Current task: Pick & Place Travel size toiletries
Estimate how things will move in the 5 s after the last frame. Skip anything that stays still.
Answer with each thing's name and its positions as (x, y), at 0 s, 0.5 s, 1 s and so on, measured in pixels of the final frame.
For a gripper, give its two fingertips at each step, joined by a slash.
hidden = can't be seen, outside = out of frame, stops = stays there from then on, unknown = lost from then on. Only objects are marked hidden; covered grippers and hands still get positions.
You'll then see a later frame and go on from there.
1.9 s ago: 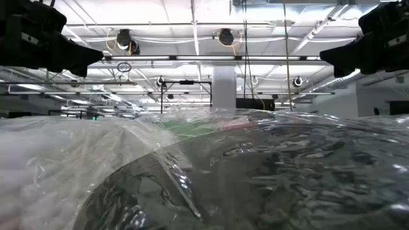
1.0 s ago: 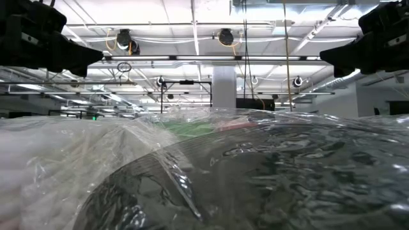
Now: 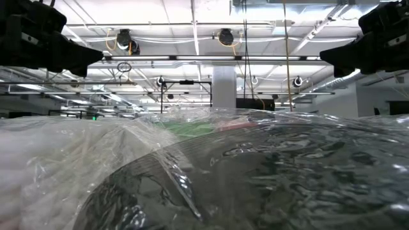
robot's right gripper: (322, 72)/(322, 72) (322, 71)/(322, 71) (322, 57)/(322, 57) outside (345, 58)/(331, 76) (347, 166)/(350, 171) (379, 184)/(380, 184) (389, 184)/(387, 183) (302, 57)/(301, 61) (253, 88)/(255, 89) (236, 118)/(238, 119)

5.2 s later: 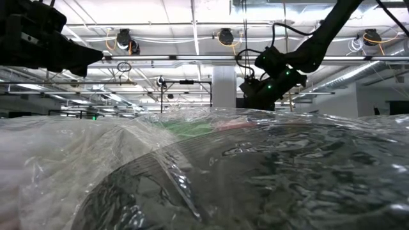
robot's right gripper: (236, 120)/(238, 121) (238, 120)/(240, 121) (236, 120)/(240, 121) (229, 86)/(232, 89) (283, 51)/(273, 57) (374, 107)/(342, 112) outside/(356, 153) outside/(360, 154) (378, 146)/(345, 146) (378, 149)/(345, 147) (375, 154)/(353, 153)

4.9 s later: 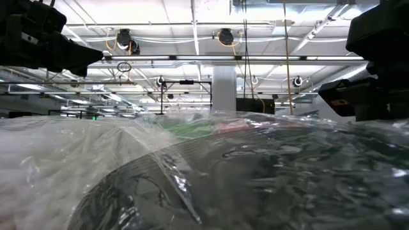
plastic-wrapped dark bundle: (255, 181) (250, 180) (242, 178) (238, 178) stops
flat pinkish toiletry packet: hidden hidden (300, 58) (251, 59) hidden hidden hidden hidden hidden hidden hidden
robot's right gripper: (377, 154)/(352, 152) (368, 153)/(358, 152) (354, 89)/(344, 92) (256, 62)/(256, 63) (240, 107)/(241, 108) (240, 120)/(242, 121) (240, 119)/(245, 120) (237, 61)/(238, 65) (308, 122)/(288, 120) (324, 153)/(298, 146) (304, 151)/(280, 144)

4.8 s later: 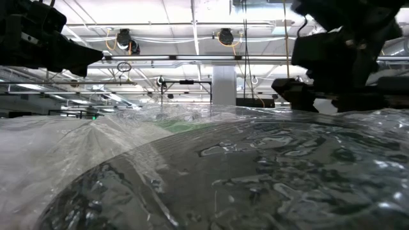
off-white travel bottle: hidden hidden hidden hidden hidden (302, 43) (258, 62) hidden hidden hidden hidden
robot's right gripper: (308, 153)/(284, 145) (313, 160)/(286, 155) (383, 169)/(344, 167) (373, 170)/(348, 168) (363, 166)/(354, 165) (329, 71)/(322, 75) (235, 65)/(234, 68) (242, 100)/(244, 101) (238, 115)/(240, 115) (241, 122)/(243, 123) (239, 123)/(245, 124)

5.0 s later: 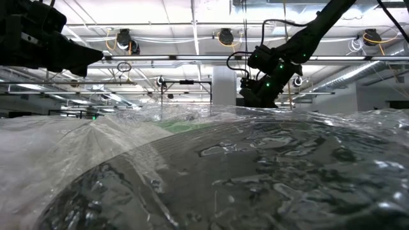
robot's right gripper: (239, 123)/(245, 124) (235, 75)/(235, 81) (278, 84)/(266, 90) (317, 169)/(306, 165) (339, 183)/(330, 179) (338, 136)/(335, 137) (307, 24)/(304, 28) (230, 63)/(230, 65) (220, 90)/(221, 91) (240, 113)/(241, 113) (237, 120)/(239, 120)

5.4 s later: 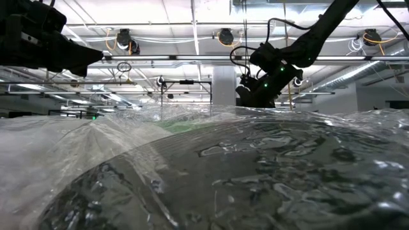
slim toiletry tube: hidden hidden hidden hidden hidden hidden hidden hidden (240, 63) (251, 72) hidden
robot's right gripper: (235, 118)/(240, 120) (220, 81)/(222, 85) (267, 97)/(255, 100) (279, 122)/(259, 123) (284, 159)/(263, 155) (294, 169)/(275, 164) (288, 167)/(282, 166) (274, 106)/(270, 107) (244, 65)/(243, 67) (254, 74)/(255, 75) (245, 111)/(247, 111)

